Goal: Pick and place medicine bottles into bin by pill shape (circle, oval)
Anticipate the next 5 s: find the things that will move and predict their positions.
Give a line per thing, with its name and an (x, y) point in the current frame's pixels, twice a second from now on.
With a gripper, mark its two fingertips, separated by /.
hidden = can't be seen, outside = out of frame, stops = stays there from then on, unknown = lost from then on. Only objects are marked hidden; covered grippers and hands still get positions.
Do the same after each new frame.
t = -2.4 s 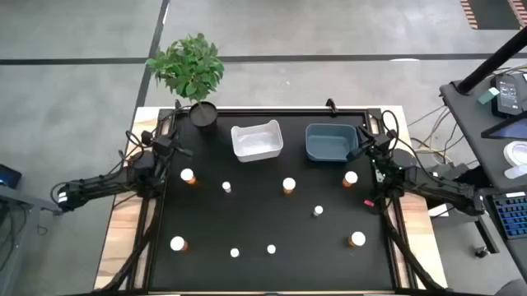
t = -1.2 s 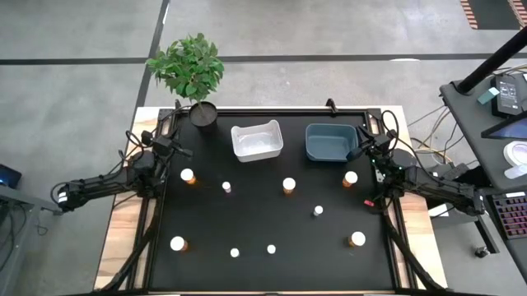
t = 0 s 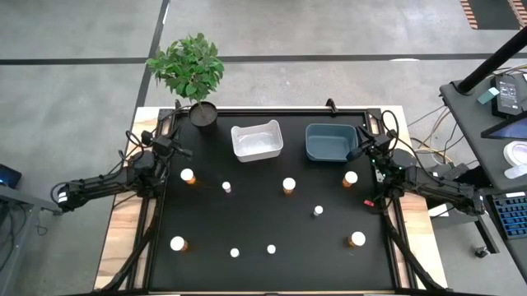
left gripper: (178, 128)/(175, 127) (178, 128)/(175, 127) (178, 128)/(175, 127) (179, 130)/(176, 129) (180, 133)/(177, 130) (180, 135)/(177, 132) (179, 136)/(177, 133) (202, 137)/(201, 135) (232, 145)/(232, 142) (245, 152)/(245, 149) (248, 154)/(248, 152)
right gripper: (358, 127)/(361, 126) (358, 127)/(361, 126) (358, 127)/(361, 126) (354, 130)/(356, 128) (349, 133)/(351, 130) (346, 132)/(348, 129) (344, 126)/(346, 123) (328, 132)/(330, 129) (308, 153)/(309, 150) (294, 174)/(294, 170) (287, 186)/(285, 179)

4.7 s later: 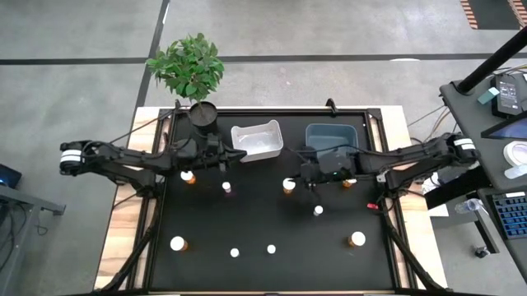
amber pill bottle with white cap: (288, 186) (288, 186) (288, 186) (288, 186) (288, 186) (289, 184) (290, 183) hidden hidden hidden (315, 141)
right gripper: (288, 181)/(288, 177) (286, 189)/(284, 180) (286, 194)/(283, 180) (288, 195)/(285, 181) (289, 193)/(287, 181) (290, 191)/(287, 180) (291, 190)/(288, 179) (299, 174)/(299, 163) (308, 158)/(309, 148) (314, 146)/(318, 135) (314, 147)/(318, 134)

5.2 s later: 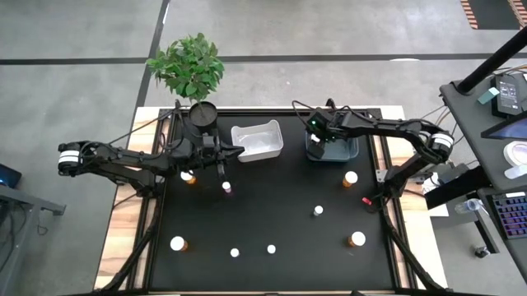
left gripper: (245, 150)/(245, 148) (245, 151)/(245, 148) (246, 155)/(246, 153) (243, 165)/(244, 160) (236, 178)/(238, 169) (228, 191)/(232, 177) (225, 194)/(230, 181) (225, 192)/(230, 183) (230, 186)/(234, 178) (235, 181)/(239, 173) (240, 175)/(244, 168)

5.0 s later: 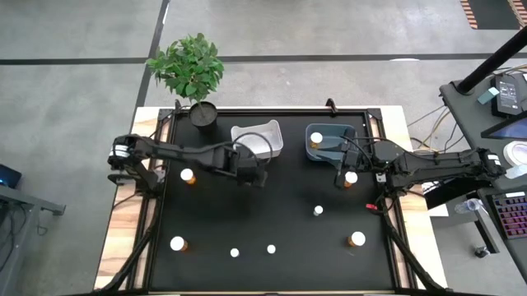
left gripper: (240, 175)/(244, 168) (246, 149)/(247, 141) (246, 139)/(244, 131) (246, 140)/(244, 132) (244, 139)/(240, 132) (244, 142)/(240, 133) (245, 144)/(239, 129) (245, 136)/(240, 122) (253, 169)/(253, 154) (259, 201)/(264, 186) (245, 208)/(250, 192)
right gripper: (316, 150)/(322, 136) (316, 150)/(322, 136) (316, 150)/(322, 136) (316, 150)/(322, 136) (316, 150)/(322, 136) (316, 150)/(322, 136) (316, 150)/(322, 136) (316, 150)/(322, 136) (316, 150)/(321, 141) (315, 152)/(318, 147) (315, 165)/(316, 161)

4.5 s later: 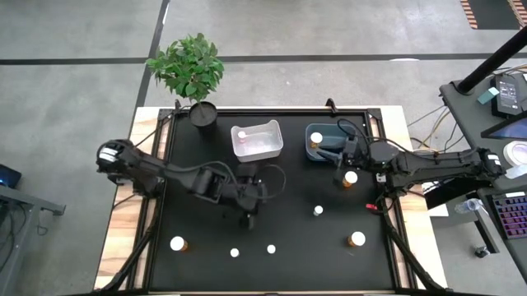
amber pill bottle with white cap: (349, 179) (349, 179) hidden hidden (349, 179) (349, 179) (349, 179) (348, 179) (345, 180) (343, 180) (331, 173)
left gripper: (259, 201)/(264, 186) (245, 208)/(250, 192) (244, 193)/(245, 179) (242, 179)/(240, 167) stops
right gripper: (315, 152)/(318, 147) (315, 165)/(316, 161) (328, 171)/(328, 164) (340, 178)/(339, 167) (346, 182)/(343, 168) (348, 185)/(344, 170) (350, 186)/(345, 173) (349, 186)/(345, 174) (347, 185)/(342, 174) (344, 185)/(340, 175) (332, 178)/(329, 169)

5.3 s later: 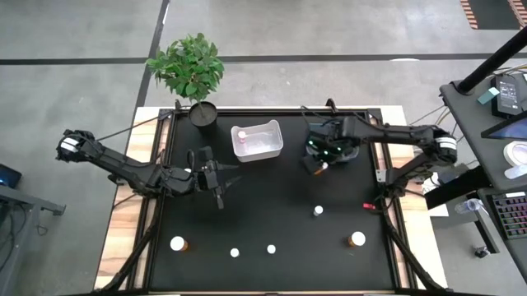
amber pill bottle with white cap: (319, 167) (324, 146) (334, 134) (341, 137) (344, 141) (344, 141) (343, 141) (343, 141) hidden hidden (343, 141)
right gripper: (320, 172)/(318, 162) (324, 150)/(323, 140) (334, 139)/(333, 129) (341, 142)/(340, 133) (344, 146)/(342, 136) (344, 148)/(342, 135) (344, 146)/(341, 131) (343, 143)/(341, 127) (333, 152)/(334, 136) (321, 160)/(322, 145) (311, 167)/(313, 152)

